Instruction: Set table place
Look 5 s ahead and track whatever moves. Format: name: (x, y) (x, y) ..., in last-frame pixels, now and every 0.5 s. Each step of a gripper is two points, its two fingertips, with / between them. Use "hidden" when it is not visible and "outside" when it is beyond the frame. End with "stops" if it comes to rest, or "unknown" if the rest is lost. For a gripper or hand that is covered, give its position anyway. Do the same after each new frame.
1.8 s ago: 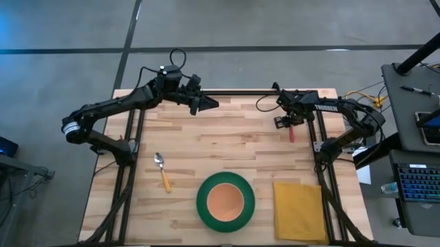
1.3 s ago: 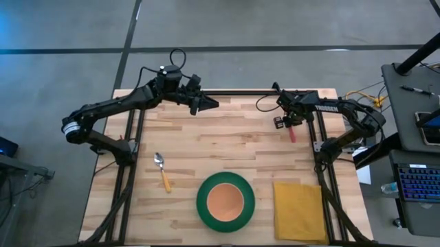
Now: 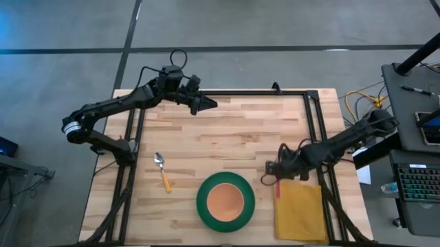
fork with pink handle: (278, 176) (267, 191) (261, 200) stops
robot's left gripper: (216, 100)/(216, 102) (222, 112)/(222, 114) (226, 131)/(226, 133) (226, 131)/(226, 134) (221, 140)/(222, 142) (183, 150)/(186, 151) (168, 169)/(171, 168) (166, 178)/(170, 177) (165, 178)/(168, 178) (165, 178)/(168, 178) (169, 182)/(170, 182)
robot's right gripper: (277, 175)/(278, 175) (263, 188)/(264, 188) (261, 199)/(262, 199) (258, 198)/(261, 198) (262, 192)/(267, 191) (279, 172)/(286, 171) (284, 167)/(291, 167) stops

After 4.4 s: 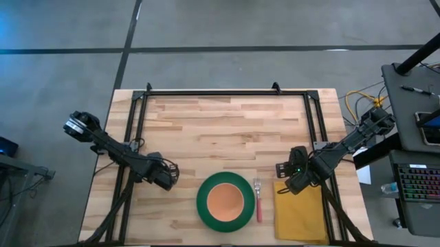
spoon with yellow handle: hidden hidden hidden (190, 185) (208, 191) (215, 195) stops
robot's left gripper: (165, 178)/(168, 178) (167, 179)/(168, 179) (180, 183)/(180, 184) (187, 185)/(186, 186) (209, 190)/(208, 191) (212, 191)/(210, 194) (213, 189)/(211, 193) (206, 166)/(205, 171) (205, 170)/(203, 176) (207, 170)/(206, 175) (203, 163)/(201, 168)
robot's right gripper: (285, 167)/(293, 166) (287, 167)/(294, 166) (287, 170)/(294, 169) (280, 176)/(287, 175) (276, 173)/(283, 172) (276, 173)/(282, 172) stops

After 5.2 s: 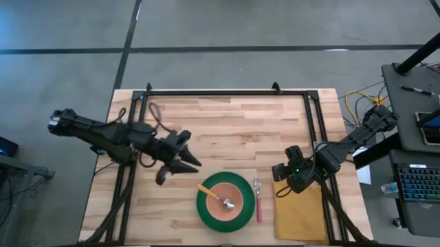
robot's left gripper: (197, 161)/(195, 166) (177, 153)/(175, 157) (168, 135)/(167, 139) (167, 145)/(165, 149) (167, 149)/(164, 152) (171, 149)/(169, 152) stops

